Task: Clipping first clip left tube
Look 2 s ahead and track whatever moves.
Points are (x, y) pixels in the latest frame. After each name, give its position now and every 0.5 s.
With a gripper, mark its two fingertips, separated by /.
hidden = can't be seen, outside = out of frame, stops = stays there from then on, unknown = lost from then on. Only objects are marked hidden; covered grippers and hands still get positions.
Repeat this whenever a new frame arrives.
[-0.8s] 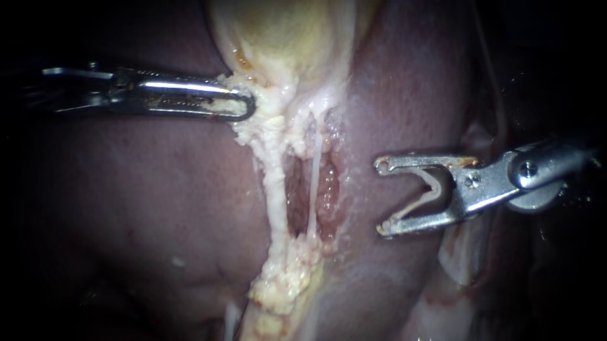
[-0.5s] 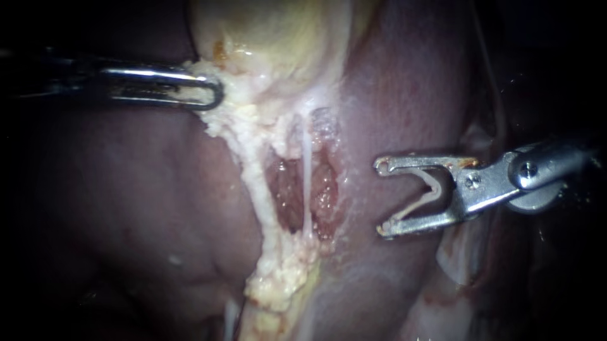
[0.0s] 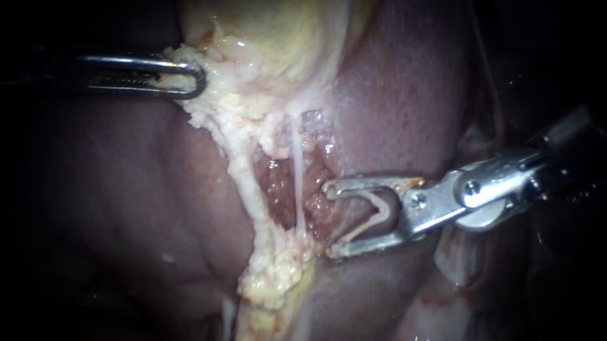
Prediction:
thick white tube: (251, 189) (250, 189) (246, 191) (236, 195) (235, 203)
white surgical clip: (364, 213) (298, 222) (286, 237) (258, 259) (256, 274)
right gripper: (324, 189)/(328, 253) (270, 200)/(265, 259) (247, 217)/(251, 276) (211, 242)/(222, 297) (212, 261)/(221, 310)

